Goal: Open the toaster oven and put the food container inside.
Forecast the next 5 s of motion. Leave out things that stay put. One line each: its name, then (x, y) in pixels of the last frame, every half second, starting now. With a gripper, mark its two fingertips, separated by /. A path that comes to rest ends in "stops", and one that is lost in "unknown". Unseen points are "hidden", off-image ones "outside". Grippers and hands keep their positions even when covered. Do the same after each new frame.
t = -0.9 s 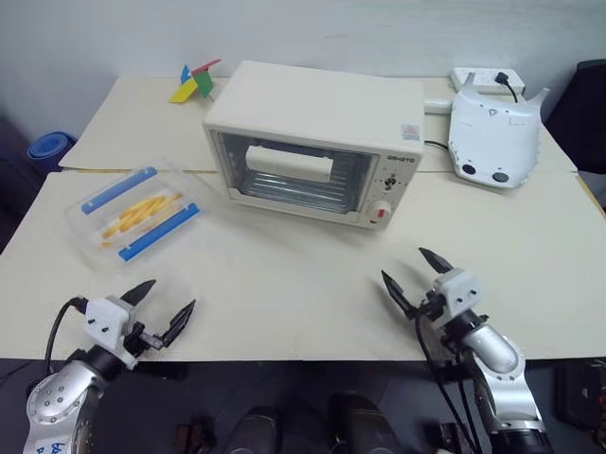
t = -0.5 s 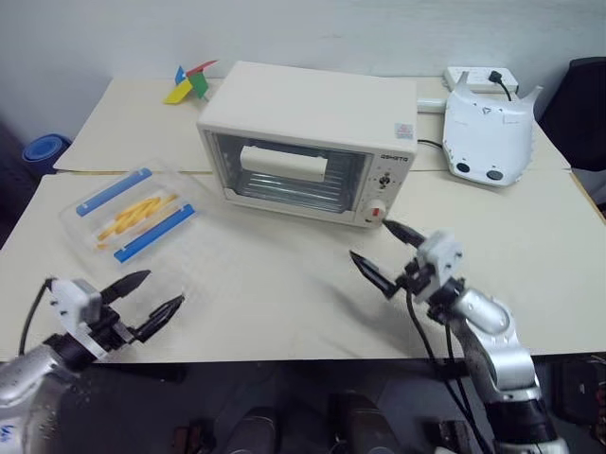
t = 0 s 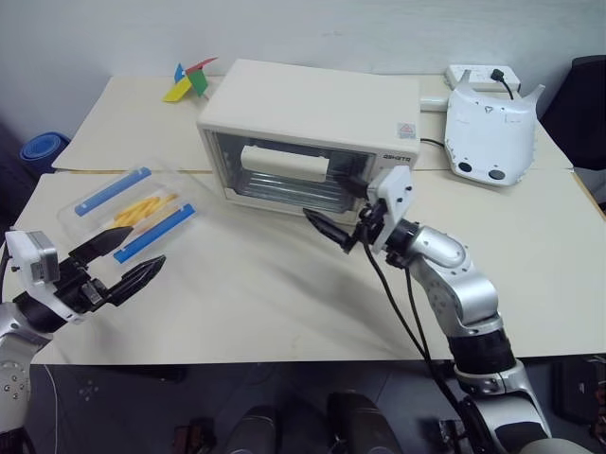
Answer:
clear food container with blue clips: (134, 216) (134, 216) (128, 218) (134, 216) (139, 214) (136, 215) (134, 216) (133, 216) (131, 217) (243, 224) (273, 228)
glass oven door with white handle: (286, 178) (280, 208) (276, 221) (279, 242) (284, 246) (282, 246) (279, 247) (280, 247) (284, 246) (275, 247) (270, 247)
left gripper: (134, 228)/(166, 256) (140, 192)/(160, 207) (209, 179)/(215, 185) (231, 233)/(234, 236) (104, 293)/(130, 294) (77, 253)/(93, 257) (93, 219)/(97, 226) (98, 229)/(98, 240) (80, 218)/(75, 236) (193, 208)/(190, 216) (191, 189)/(205, 199)
right gripper: (335, 177)/(303, 209) (313, 225)/(290, 271) (309, 247)/(297, 297) (388, 248)/(363, 291) (378, 227)/(351, 274) (360, 222)/(337, 273) (348, 222)/(328, 275) (345, 219)/(324, 271) (354, 219)/(332, 269) (365, 223)/(339, 272) (368, 242)/(347, 283)

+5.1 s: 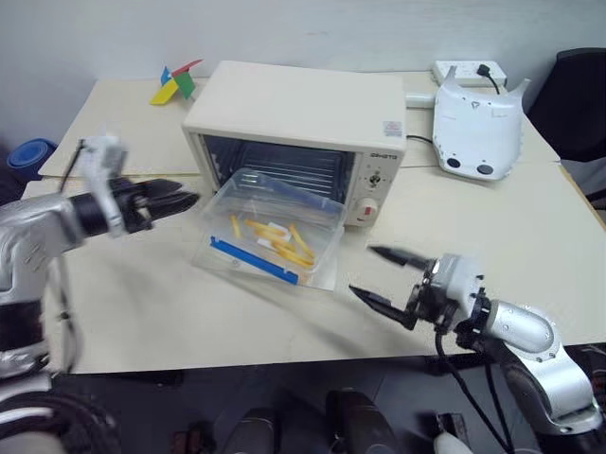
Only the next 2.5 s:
clear food container with blue clips: (274, 229) (289, 221) (290, 182) (283, 177) (282, 176) (288, 175)
glass oven door with white handle: (269, 247) (283, 246) (278, 246) (275, 244) (274, 237) (279, 219)
white toaster oven: (296, 141) (315, 142) (309, 141) (298, 136) (298, 136) (304, 136)
left gripper: (183, 184)/(201, 196) (234, 229)/(239, 234) (245, 197)/(249, 201) (229, 213)/(238, 224) (182, 236)/(195, 266) (151, 244)/(169, 281)
right gripper: (368, 247)/(348, 286) (325, 263)/(322, 272) (318, 219)/(318, 222) (334, 222)/(334, 225) (330, 244)/(330, 248) (330, 233)/(330, 236)

